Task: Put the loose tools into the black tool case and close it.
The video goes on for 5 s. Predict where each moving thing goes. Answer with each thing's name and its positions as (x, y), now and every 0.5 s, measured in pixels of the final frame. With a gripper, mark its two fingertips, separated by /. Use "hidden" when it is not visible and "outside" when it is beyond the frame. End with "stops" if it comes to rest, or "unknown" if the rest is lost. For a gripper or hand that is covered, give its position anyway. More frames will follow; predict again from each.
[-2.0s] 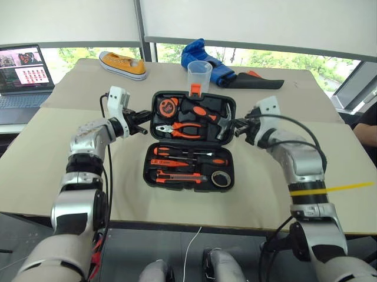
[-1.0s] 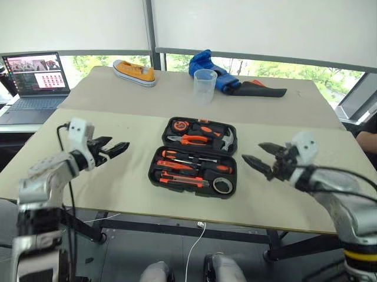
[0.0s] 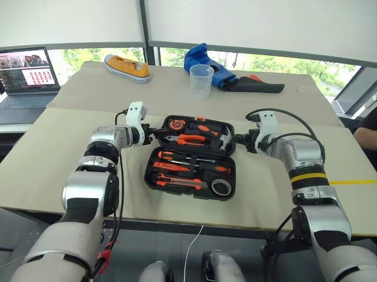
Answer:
black tool case with orange latch: (192, 157) (192, 157) (192, 157) (191, 158) (197, 140) (194, 149) (192, 156) (191, 161) (190, 165) (188, 165) (194, 145)
left gripper: (168, 130)/(171, 132) (165, 130)/(168, 134) (169, 133)/(168, 137) (168, 134)/(167, 138) (164, 117)/(166, 120) (158, 126)/(162, 129) (156, 132)/(161, 134) (162, 131)/(166, 132) (169, 131)/(171, 132) (171, 136)/(170, 139) (167, 122)/(170, 126)
right gripper: (234, 136)/(232, 139) (235, 136)/(233, 139) (235, 136)/(233, 139) (235, 136)/(233, 140) (242, 120)/(239, 123) (242, 130)/(240, 133) (240, 137)/(239, 140) (235, 137)/(233, 140) (230, 139)/(228, 141) (233, 143)/(230, 146) (239, 120)/(236, 123)

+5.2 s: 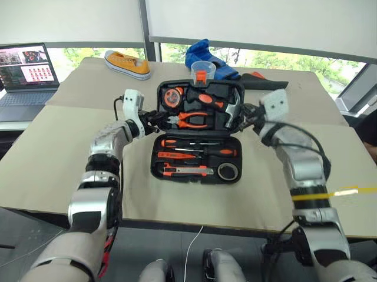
black tool case with orange latch: (199, 132) (194, 152) (185, 176) (197, 172) (206, 166) (209, 167) (206, 167) (205, 167) (205, 167) (202, 165) (201, 166)
left gripper: (165, 112)/(170, 116) (154, 126)/(163, 137) (116, 162)/(130, 178) (136, 158)/(143, 168) (164, 163)/(164, 165) (193, 152)/(194, 155) (200, 162)/(200, 165) (203, 165)/(203, 168) (210, 166)/(208, 168) (209, 166)/(207, 168) (206, 167)/(205, 170)
right gripper: (242, 105)/(239, 109) (244, 137)/(241, 141) (256, 179)/(247, 194) (247, 181)/(242, 191) (243, 168)/(242, 170) (246, 178)/(244, 180) (232, 179)/(231, 181) (229, 182)/(227, 185) (226, 184)/(224, 186) (223, 178)/(222, 181) (221, 171)/(220, 173)

